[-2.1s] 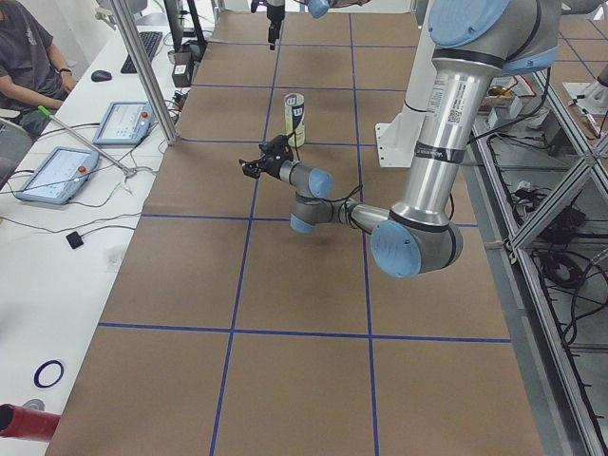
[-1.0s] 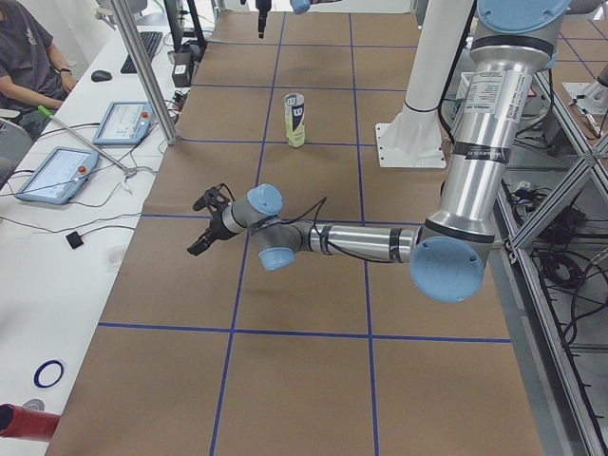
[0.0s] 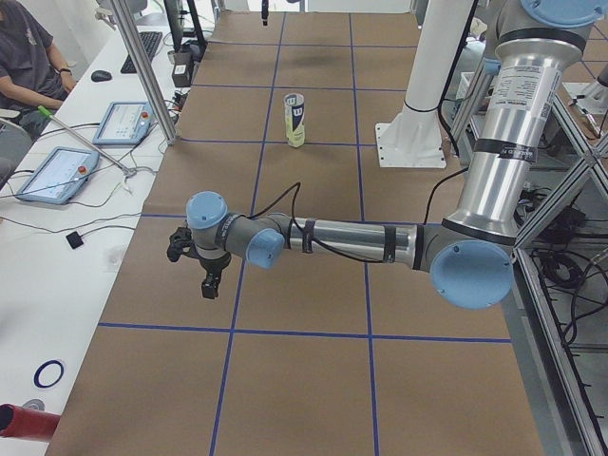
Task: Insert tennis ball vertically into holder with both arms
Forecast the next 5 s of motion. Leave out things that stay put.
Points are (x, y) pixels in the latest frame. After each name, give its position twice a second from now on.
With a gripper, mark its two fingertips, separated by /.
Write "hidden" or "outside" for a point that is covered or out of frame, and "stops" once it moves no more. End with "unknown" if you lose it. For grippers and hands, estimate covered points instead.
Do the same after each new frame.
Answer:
robot's left gripper: (214, 294)/(225, 266) (238, 313)/(242, 281) (262, 310)/(266, 278) (270, 310)/(273, 278) (273, 320)/(273, 287) (271, 328)/(275, 296) (280, 332)/(284, 299) (278, 328)/(282, 294) (278, 329)/(281, 295) (277, 328)/(281, 294) (277, 340)/(282, 306)
robot's right gripper: (267, 26)/(268, 16) (274, 20)/(275, 11) (279, 18)/(280, 9) (280, 16)/(281, 8) (283, 16)/(283, 7) (284, 18)/(284, 10) (286, 17)/(286, 8) stops

